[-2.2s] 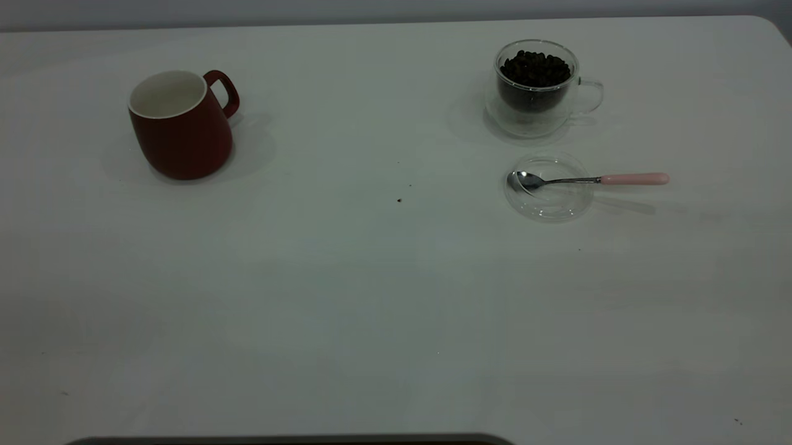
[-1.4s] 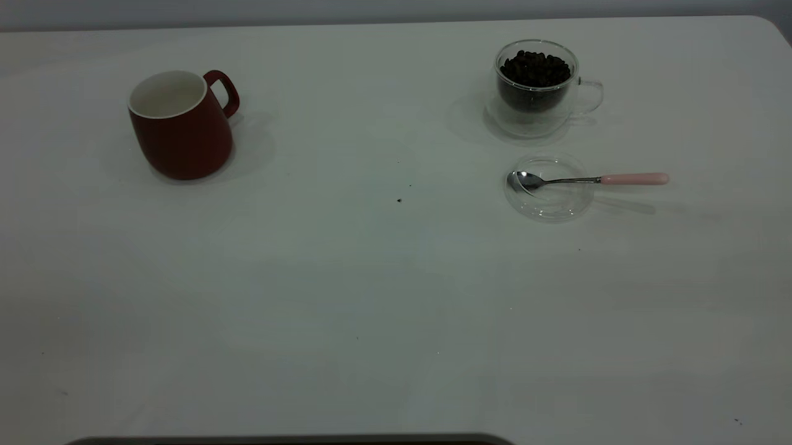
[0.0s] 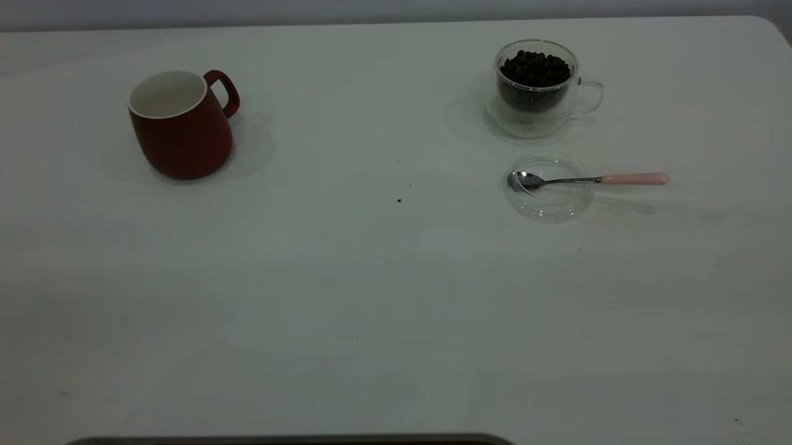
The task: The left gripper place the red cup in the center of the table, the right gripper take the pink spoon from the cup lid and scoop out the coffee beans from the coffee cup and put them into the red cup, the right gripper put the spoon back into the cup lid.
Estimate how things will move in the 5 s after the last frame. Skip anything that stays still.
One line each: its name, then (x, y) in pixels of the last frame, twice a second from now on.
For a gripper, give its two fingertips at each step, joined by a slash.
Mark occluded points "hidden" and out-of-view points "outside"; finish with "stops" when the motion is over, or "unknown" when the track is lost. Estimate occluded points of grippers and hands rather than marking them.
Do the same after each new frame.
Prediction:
red cup: (183, 125) (183, 125) (183, 125) (183, 125) (184, 125) (241, 120) (317, 128) (347, 132) stops
robot's left gripper: outside outside outside outside/(10, 91) (87, 74)/(101, 107) (186, 99)/(184, 134) (279, 100)/(273, 137) (276, 102)/(275, 137) outside outside outside

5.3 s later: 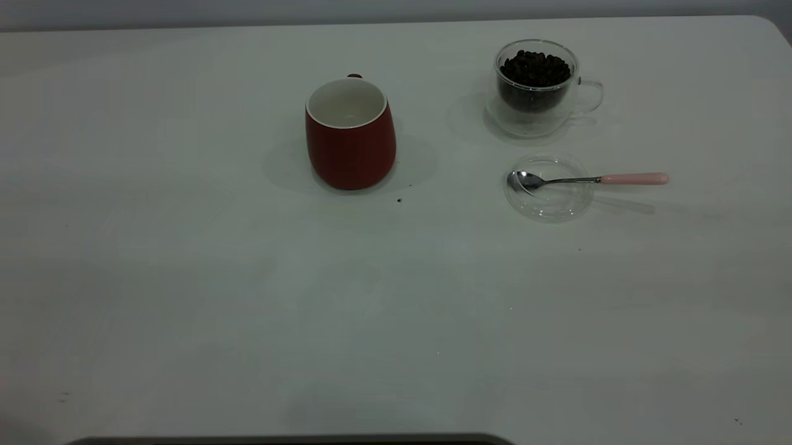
robot's right gripper: outside outside outside outside outside outside (734, 72)/(789, 85) (700, 104)/(733, 132) (671, 140)/(692, 173) (645, 158)/(664, 191) (617, 162)/(636, 195)

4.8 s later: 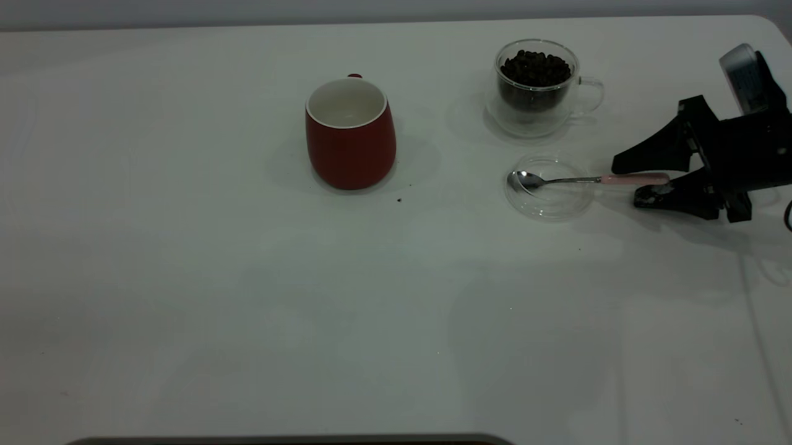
pink-handled spoon: (588, 180) (588, 180) (613, 152) (619, 116) (610, 77) (603, 57) (599, 60) (599, 60) (606, 56) (620, 44) (621, 28)
robot's right gripper: (619, 168)/(638, 200) (618, 172)/(629, 192) (628, 166)/(631, 171) (687, 29)/(690, 36) (648, 13)/(651, 18) (626, 53)/(630, 59) (620, 68)/(623, 75) (634, 52)/(637, 60) (639, 57)/(641, 64) (653, 45)/(655, 53) (668, 23)/(668, 31)

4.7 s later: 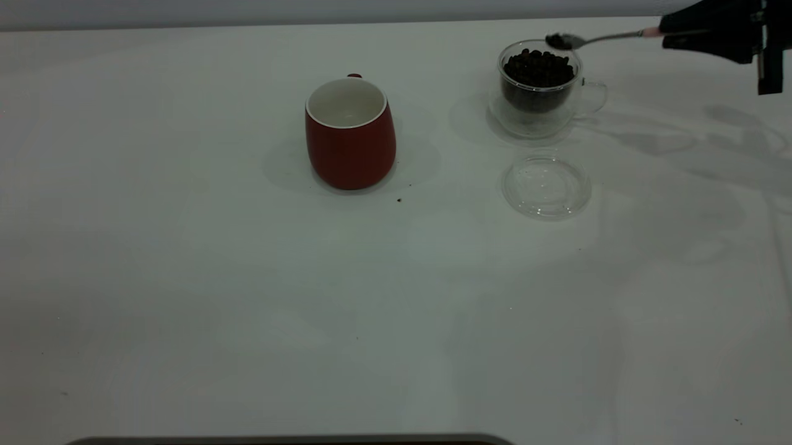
pink-handled spoon: (627, 36) (612, 25) (463, 38) (414, 73) (411, 47) (426, 40) (632, 63) (612, 135) (604, 165) (595, 175) (588, 180)
robot's right gripper: (666, 33)/(667, 41) (652, 22)/(652, 31) (505, 30)/(507, 38) (444, 63)/(448, 70) (445, 34)/(450, 38) (463, 21)/(467, 24) (676, 44)/(679, 49) (654, 121)/(656, 126) (642, 155)/(644, 160) (631, 168)/(633, 174) (618, 163)/(627, 186)

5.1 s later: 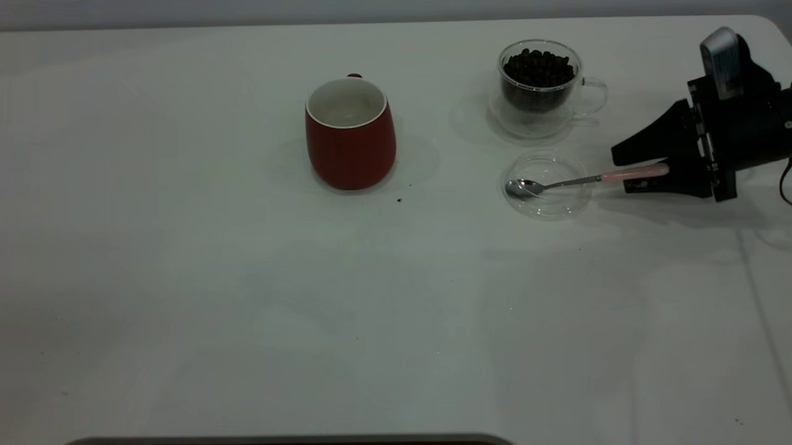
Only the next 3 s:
robot's right gripper: (618, 159)/(628, 185) (619, 149)/(636, 173) (652, 67)/(679, 82) outside outside outside outside

